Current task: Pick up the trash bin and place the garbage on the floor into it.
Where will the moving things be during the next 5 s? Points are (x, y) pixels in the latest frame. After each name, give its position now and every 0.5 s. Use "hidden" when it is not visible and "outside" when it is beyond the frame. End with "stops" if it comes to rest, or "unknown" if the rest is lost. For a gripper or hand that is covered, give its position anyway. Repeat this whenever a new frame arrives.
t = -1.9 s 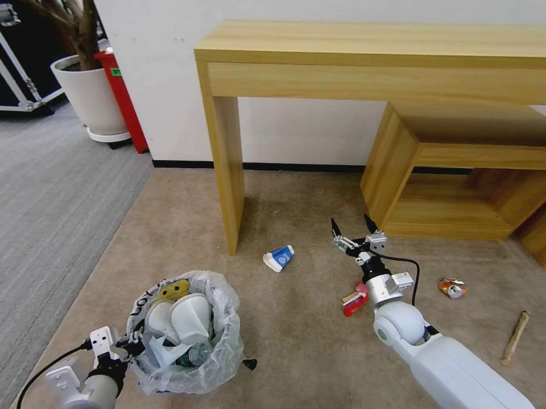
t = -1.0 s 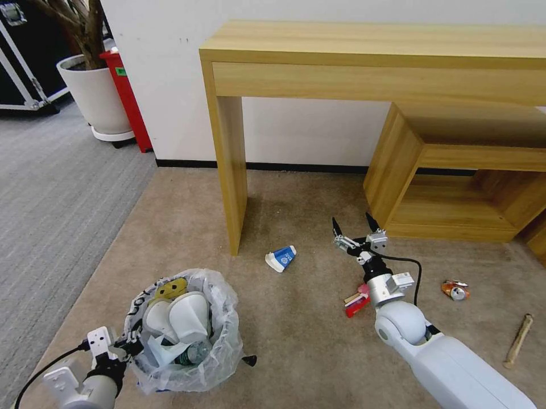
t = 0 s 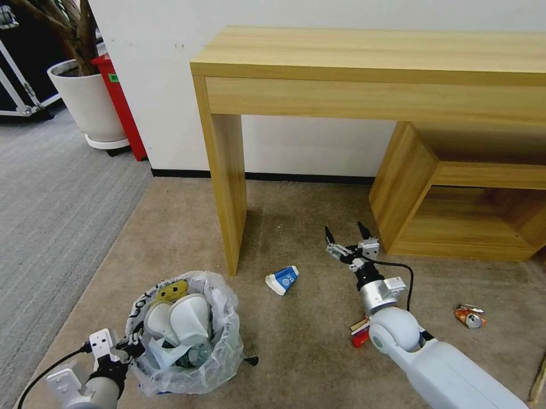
trash bin with white liner: (185, 333) (185, 335) (185, 333) (185, 333) (186, 337) (190, 338) (195, 337) (200, 334) (197, 333) (195, 332) (194, 323)
blue and white paper cup: (282, 279) (282, 279) (282, 283) (282, 290) (282, 290) (282, 290) (282, 290) (286, 288) (282, 284) (295, 246) (256, 210)
red wrapper with chopsticks: (373, 323) (373, 323) (375, 327) (378, 336) stops
robot's left gripper: (137, 330) (138, 332) (138, 330) (138, 331) (139, 334) (142, 336) (147, 334) (152, 332) (150, 331) (149, 328) (147, 321)
robot's right gripper: (345, 231) (327, 257) (324, 252) (290, 284) (279, 299) (266, 288) (287, 284) (282, 288) (280, 290) (296, 243) (261, 219)

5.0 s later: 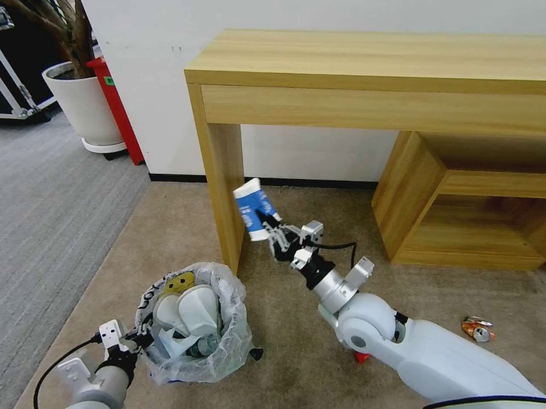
blue and white paper cup: (256, 210) (228, 264) (205, 308) (199, 310) (190, 329) (189, 335) (189, 336) (187, 333) (185, 330) (188, 330) (191, 333)
robot's right gripper: (261, 219) (230, 275) (219, 319) (210, 315) (209, 313) (213, 299) (218, 271) (250, 201) (332, 170) (400, 194) (407, 214)

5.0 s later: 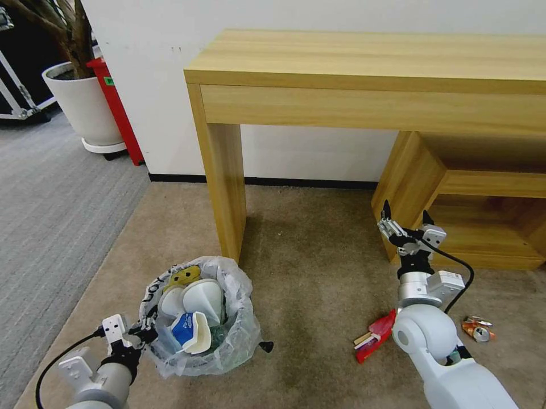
red wrapper with chopsticks: (378, 336) (377, 336) (366, 330) (355, 324) (340, 318) (321, 313) (311, 310) stops
robot's right gripper: (407, 214) (408, 216) (406, 215) (406, 217) (404, 221) (399, 221) (397, 221) (364, 235) (330, 298) (317, 316) (316, 317)

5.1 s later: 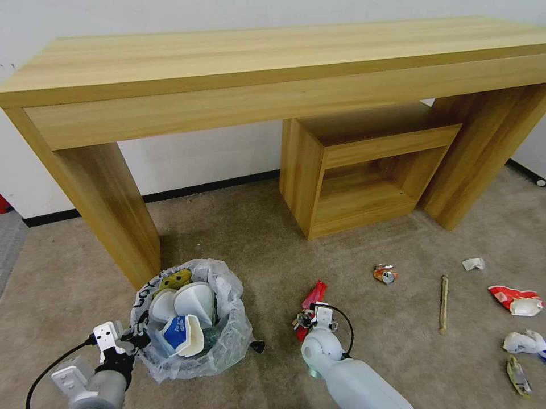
red wrapper with chopsticks: (310, 310) (307, 307) (314, 308) (309, 294) (292, 266) (247, 236) (213, 253) (193, 291) (183, 289) (183, 296) (181, 300)
robot's right gripper: (316, 317) (311, 314) (313, 316) (310, 308) (305, 256) (256, 231) (226, 272) (210, 304) (200, 303) (200, 310) (200, 301)

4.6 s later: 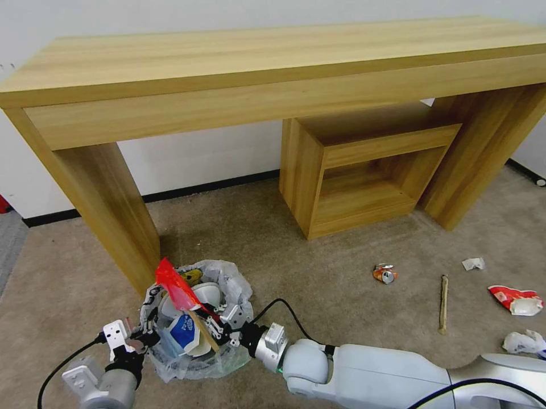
red wrapper with chopsticks: (183, 297) (180, 301) (177, 304) (173, 307) (175, 312) (175, 315) (173, 316) (174, 318) stops
robot's right gripper: (200, 309) (201, 299) (222, 263) (207, 285) (203, 293) (204, 298) (217, 257) (270, 213) (335, 212) (363, 215) (377, 218)

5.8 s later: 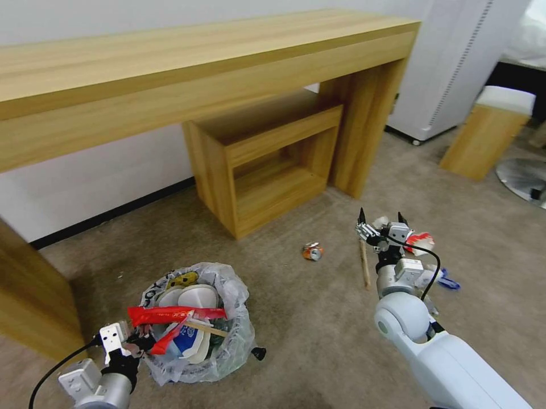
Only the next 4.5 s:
robot's right gripper: (382, 217) (381, 217) (380, 217) (375, 217) (373, 218) (368, 219) (364, 217) (357, 219) (332, 244) (303, 274)

